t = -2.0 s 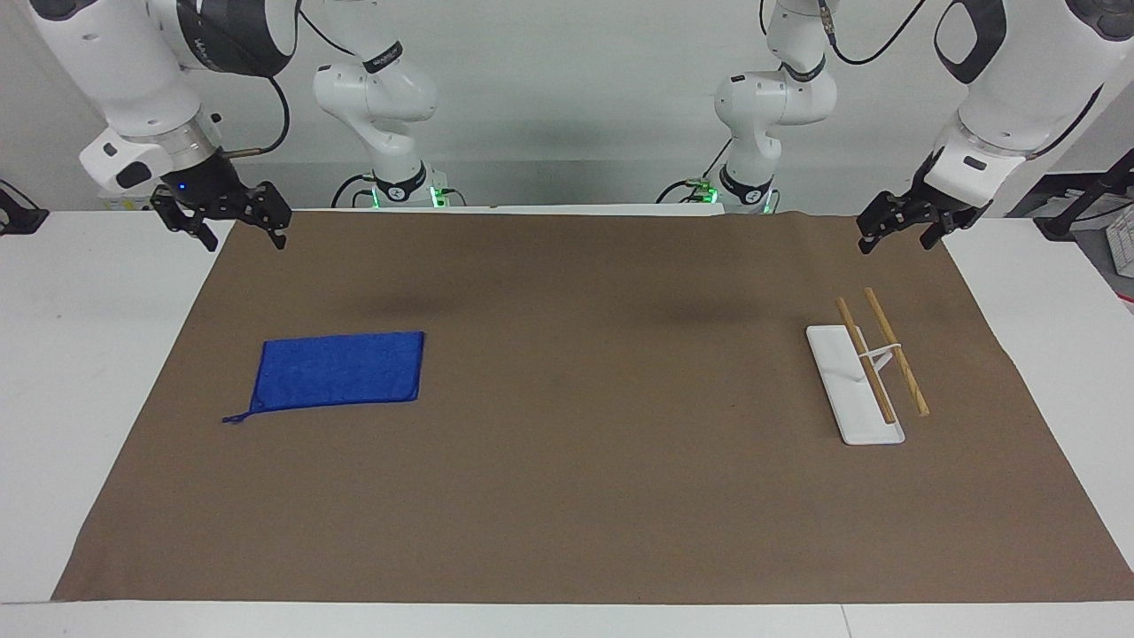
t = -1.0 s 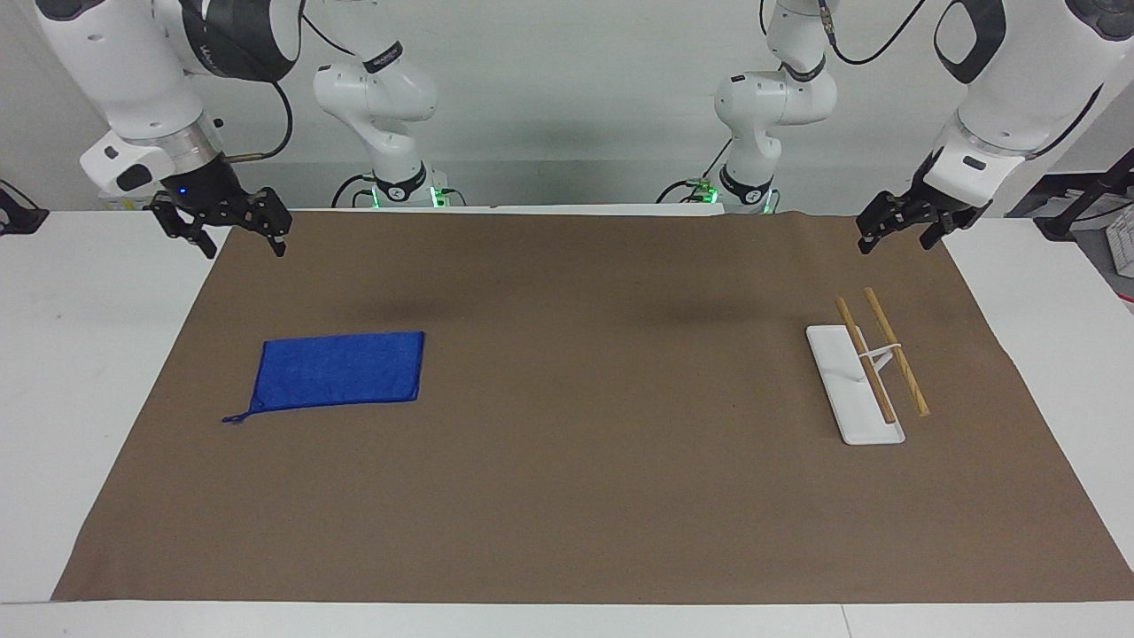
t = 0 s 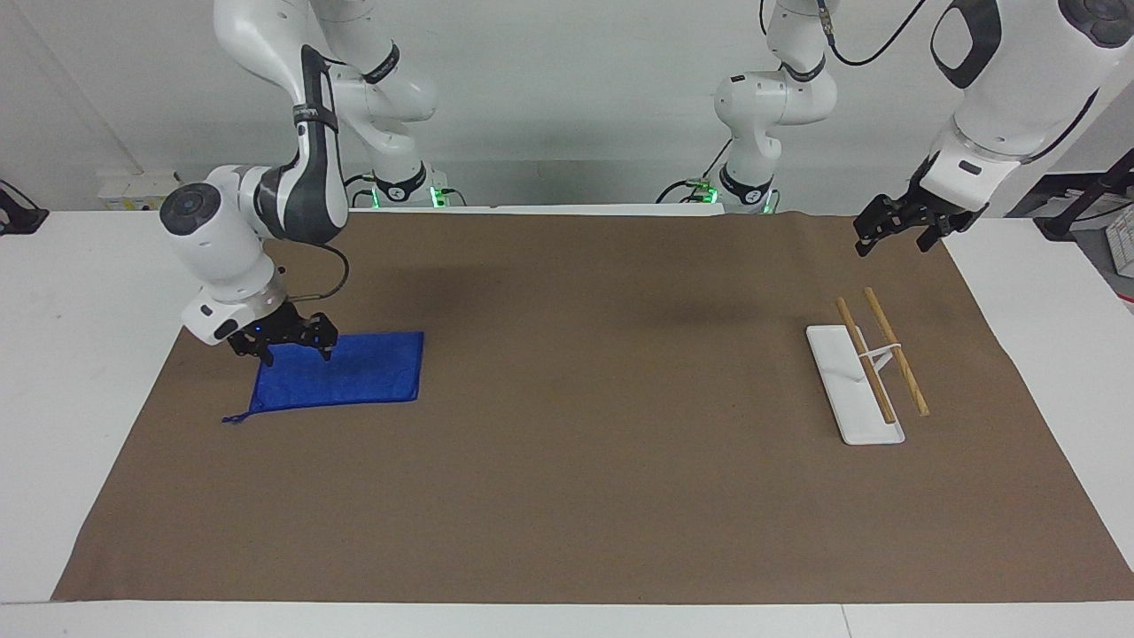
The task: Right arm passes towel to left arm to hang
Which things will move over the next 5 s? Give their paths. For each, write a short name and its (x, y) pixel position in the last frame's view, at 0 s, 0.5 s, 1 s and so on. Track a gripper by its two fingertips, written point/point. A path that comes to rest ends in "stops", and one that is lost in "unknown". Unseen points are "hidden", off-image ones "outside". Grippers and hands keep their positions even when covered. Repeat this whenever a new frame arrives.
blue towel: (338, 370) (338, 370) (338, 370) (336, 372) (342, 370) (384, 360) (512, 320) (612, 293) (664, 285) (690, 279) (694, 276)
robot's left gripper: (864, 251)/(921, 246) (859, 253)/(915, 248) (855, 253)/(911, 248) (855, 253)/(910, 248) (854, 252)/(910, 247) (843, 257)/(891, 244) (805, 273)/(824, 241) (778, 291)/(760, 255) (745, 292)/(727, 254) (722, 294)/(707, 256) (741, 307)/(716, 271)
robot's right gripper: (273, 362)/(326, 357) (286, 377)/(336, 367) (292, 383)/(341, 373) (302, 384)/(334, 378) (310, 382)/(312, 381) (356, 348)/(358, 349) (505, 303)/(506, 304) (597, 279)/(598, 281) (668, 268)/(668, 270) (685, 260)/(685, 262) (689, 257)/(689, 259)

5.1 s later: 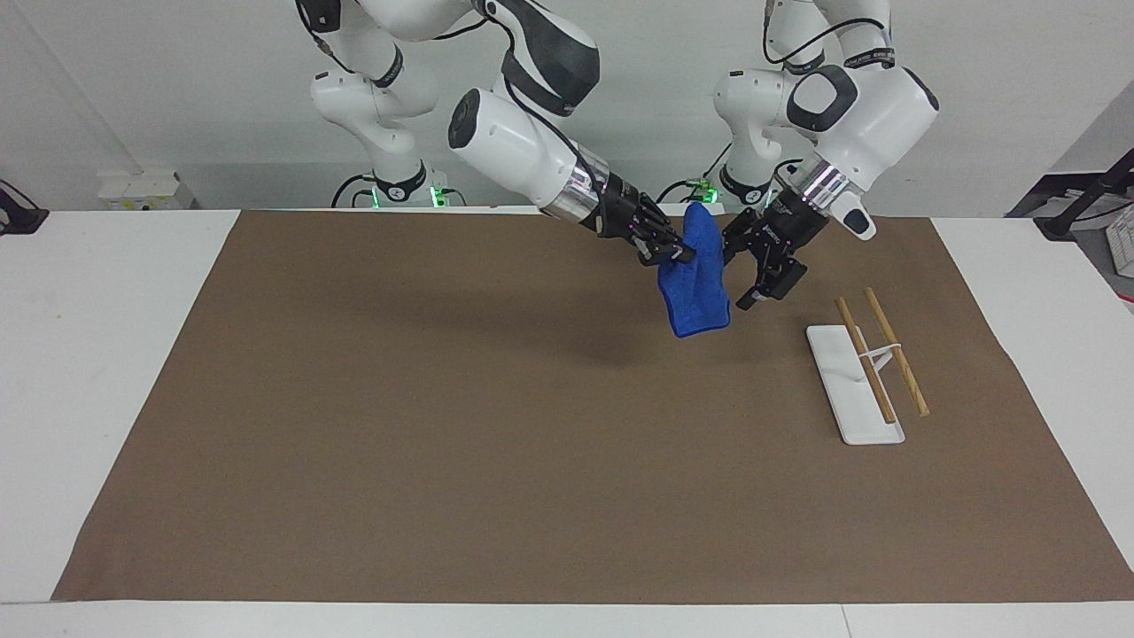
blue towel: (695, 275) (700, 269) (706, 270) (709, 271) (709, 271) (714, 288) (797, 358) (803, 339) (870, 355) (889, 355) (877, 360)
robot's left gripper: (742, 308)/(716, 272) (742, 312)/(716, 277) (750, 313)/(734, 295) (743, 306)/(742, 305) (745, 304)/(744, 304) (756, 305)/(756, 304) (805, 316)/(805, 316) (838, 323)/(838, 323) (922, 326)/(921, 326) (952, 330)/(951, 330) (914, 335)/(913, 335)
robot's right gripper: (691, 253)/(692, 255) (694, 248)/(695, 250) (699, 242)/(700, 244) (700, 241)/(700, 243) (697, 239)/(699, 246) (682, 223)/(697, 261) (654, 240)/(685, 265) (549, 275)/(603, 277) (394, 283)/(456, 282) (303, 260)/(369, 262) (269, 255)/(332, 257)

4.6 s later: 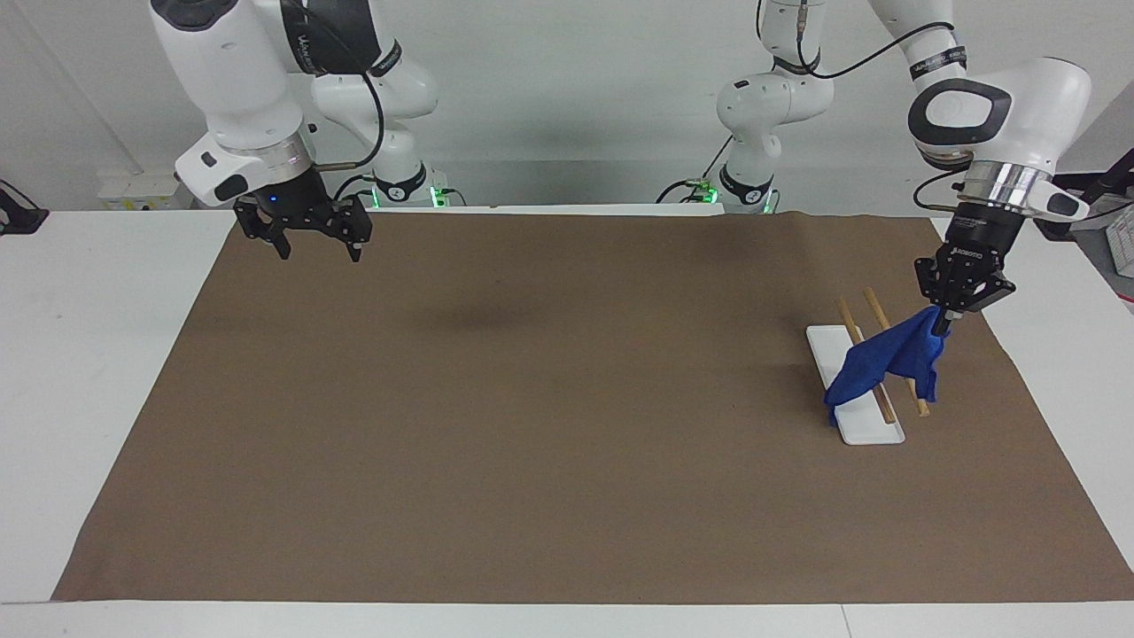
robot's left gripper: (940, 333)/(939, 332) (912, 337)/(910, 336) (920, 338)/(919, 338) (972, 333)/(971, 333) (1010, 343)/(1009, 343) (990, 339)/(989, 339) (971, 335)/(971, 334) (967, 331)/(967, 331) (987, 343)/(987, 342) (967, 352)/(963, 347) (1010, 348)/(990, 332)
robot's right gripper: (289, 254)/(354, 256) (263, 260)/(327, 262) stops

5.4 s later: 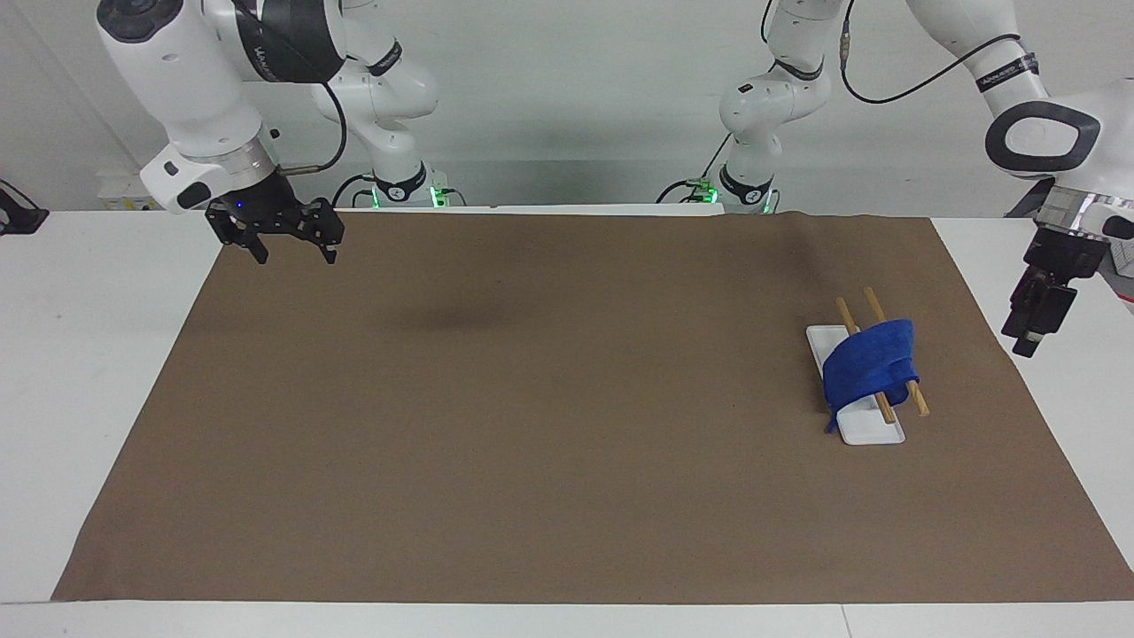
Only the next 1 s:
robot's left gripper: (1025, 353)/(1012, 336) (1016, 309)/(1035, 281) (900, 255)/(952, 238)

